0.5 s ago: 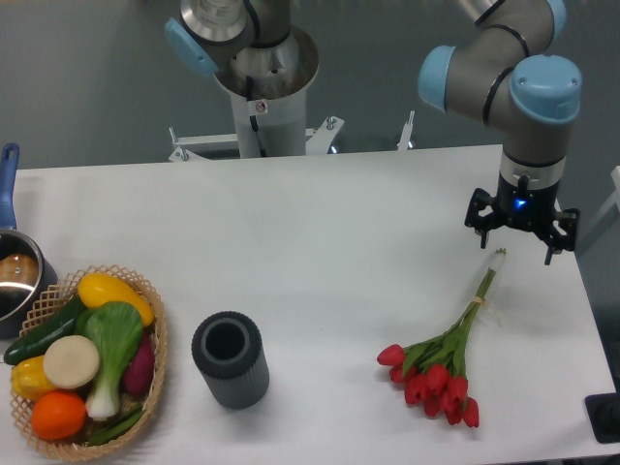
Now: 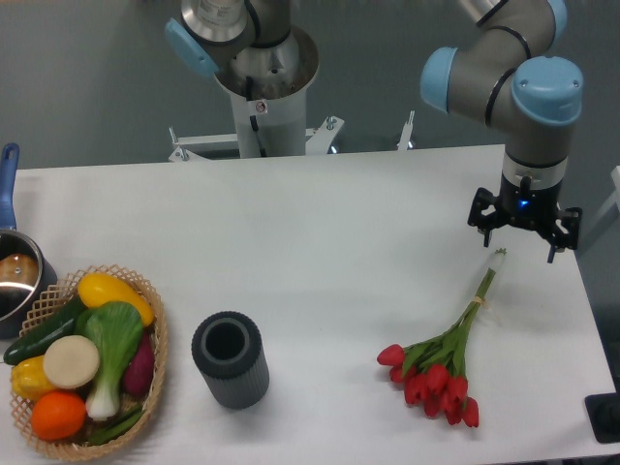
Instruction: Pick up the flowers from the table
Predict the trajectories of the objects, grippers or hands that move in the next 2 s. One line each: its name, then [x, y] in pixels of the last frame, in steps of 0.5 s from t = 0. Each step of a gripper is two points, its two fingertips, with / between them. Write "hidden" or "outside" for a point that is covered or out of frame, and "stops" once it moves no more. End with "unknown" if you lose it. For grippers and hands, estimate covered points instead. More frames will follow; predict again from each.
gripper: [550, 257]/[491, 243] [538, 264]/[481, 252] [495, 305]/[443, 287] [487, 342]/[436, 321] [454, 349]/[451, 347]

